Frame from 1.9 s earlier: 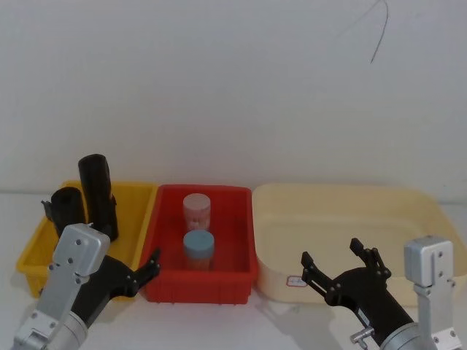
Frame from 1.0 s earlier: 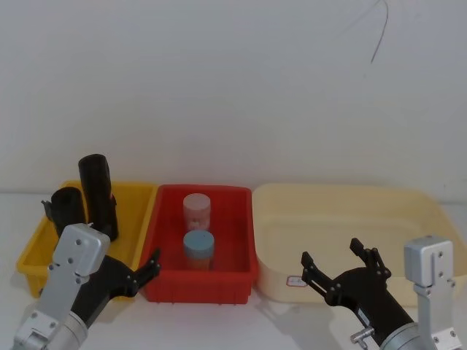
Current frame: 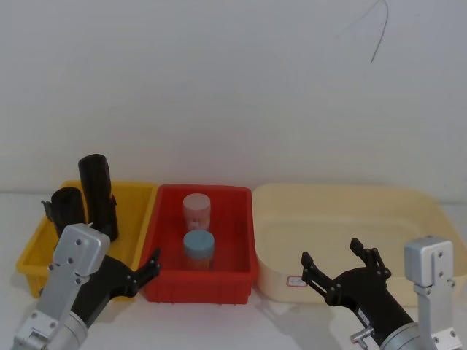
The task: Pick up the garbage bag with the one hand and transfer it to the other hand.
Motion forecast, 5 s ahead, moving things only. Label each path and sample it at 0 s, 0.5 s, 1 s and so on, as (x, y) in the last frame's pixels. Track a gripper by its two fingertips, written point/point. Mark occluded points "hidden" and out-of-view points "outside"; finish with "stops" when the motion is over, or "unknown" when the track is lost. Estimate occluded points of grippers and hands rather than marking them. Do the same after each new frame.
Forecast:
black garbage bag roll: (72, 234) (72, 234) (72, 234) (72, 234) (72, 234) (72, 234) (72, 234) (72, 233) (72, 225) (71, 183) (105, 157)
robot's left gripper: (111, 227)/(158, 250) (109, 228)/(155, 252) (85, 235)/(133, 258) (39, 224)/(91, 242) (22, 218)/(75, 232) (32, 216)/(83, 228) (42, 205)/(91, 216) (60, 203)/(92, 210) (66, 191)/(86, 196) (67, 148)/(86, 153) (100, 121)/(120, 127)

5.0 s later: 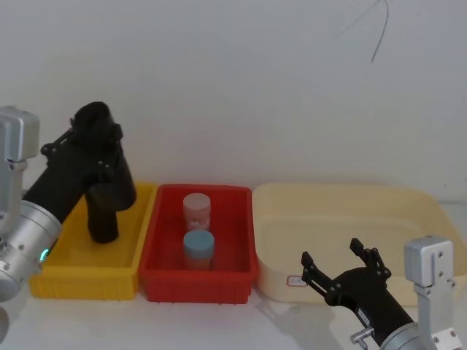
black garbage bag roll: (105, 157) (161, 172) (195, 197) (229, 223) (257, 243) stops
robot's left gripper: (100, 121)/(120, 127) (160, 136)/(179, 144) (229, 177)/(246, 187) (261, 204)/(278, 214) (257, 201)/(274, 211) stops
robot's right gripper: (303, 259)/(349, 245) (303, 259)/(349, 245) (303, 259)/(349, 245) (303, 259)/(349, 245) (303, 260)/(349, 245) (294, 275)/(338, 254) (291, 289)/(330, 261) (280, 290)/(317, 259) (266, 289)/(303, 255) (264, 284)/(301, 251) (251, 287)/(287, 253)

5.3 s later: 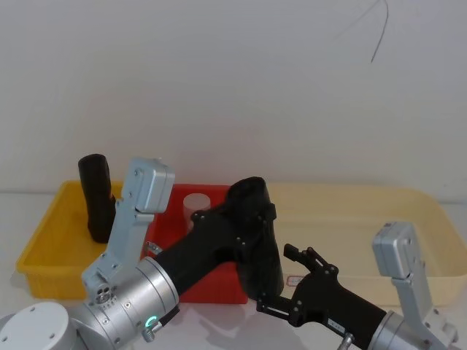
black garbage bag roll: (255, 240) (254, 239) (258, 235) (276, 223) (295, 210) (325, 201) (361, 206) (352, 241) stops
robot's left gripper: (255, 199)/(272, 208) (255, 199)/(272, 208) (255, 198)/(272, 208) (249, 194)/(281, 212) (242, 192)/(287, 216) (242, 192)/(287, 216) (242, 192)/(287, 216) (242, 192)/(287, 216) (219, 184)/(264, 206) (157, 178)/(204, 194) (94, 181)/(143, 193)
robot's right gripper: (247, 287)/(283, 253) (244, 278)/(275, 249) (244, 268)/(265, 250) (243, 262)/(264, 244) (269, 244)/(291, 229) (314, 221)/(338, 212) (356, 216)/(387, 209) (360, 211)/(404, 202) (331, 199)/(374, 185) (286, 201)/(326, 183) (246, 210)/(283, 189)

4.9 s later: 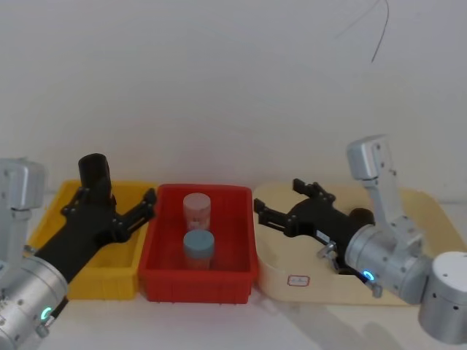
toothpick jar with blue lid: (198, 253) (198, 253) (198, 253) (198, 253) (198, 253) (199, 253) (199, 252) (198, 243) (233, 208) (282, 213) (306, 248)
robot's left gripper: (104, 180)/(151, 193) (76, 184)/(125, 195) (69, 185)/(118, 195) stops
robot's right gripper: (253, 207)/(290, 187) (225, 225)/(259, 200) (208, 245)/(239, 217) (199, 249)/(229, 220) (192, 252)/(220, 223) (186, 254)/(215, 226) (185, 254)/(206, 233) (186, 243)/(204, 224) (216, 200)/(237, 182) (279, 190)/(302, 175) (292, 210)/(325, 190)

